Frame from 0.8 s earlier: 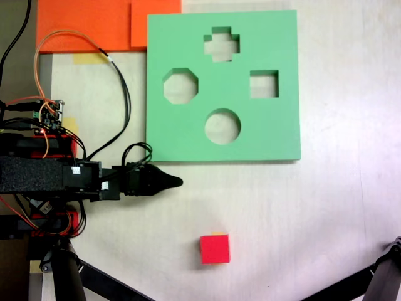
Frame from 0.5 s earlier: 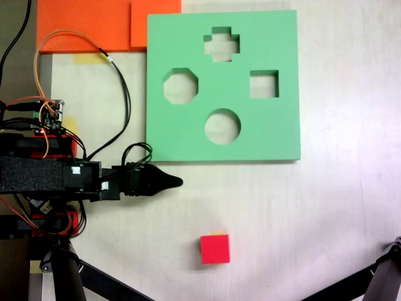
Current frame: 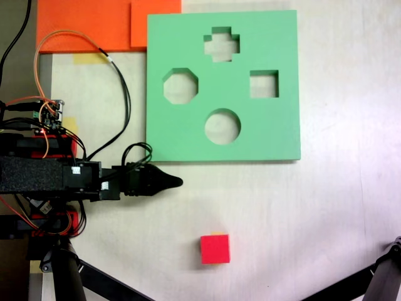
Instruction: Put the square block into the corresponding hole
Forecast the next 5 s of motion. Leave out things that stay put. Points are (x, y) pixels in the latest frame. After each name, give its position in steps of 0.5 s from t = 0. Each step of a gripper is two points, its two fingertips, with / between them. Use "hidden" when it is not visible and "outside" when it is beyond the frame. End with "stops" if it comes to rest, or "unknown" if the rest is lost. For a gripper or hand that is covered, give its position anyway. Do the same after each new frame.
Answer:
red square block: (215, 249) (215, 249) (215, 249) (215, 249) (215, 249) (216, 248) (212, 238) (213, 206) (233, 150) (254, 101) (258, 93)
gripper: (186, 180)/(169, 179) (183, 196)/(169, 185) (190, 221)/(178, 194) (214, 263)/(198, 217) (222, 278)/(206, 227) (219, 265)/(210, 232) (212, 256)/(205, 230) (210, 239)/(204, 212) (250, 147)/(243, 120) (258, 119)/(249, 95) (272, 105)/(262, 81)

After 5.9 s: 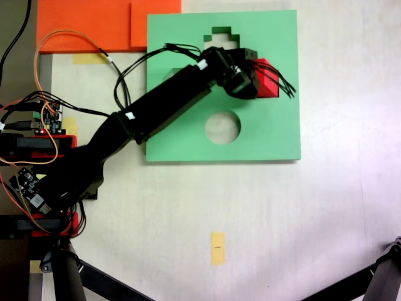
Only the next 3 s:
gripper: (268, 98)/(257, 75) (267, 104)/(257, 80) (284, 112)/(269, 81) (290, 122)/(266, 72) (225, 114)/(198, 95) (216, 179)/(192, 164) (187, 185)/(172, 181)

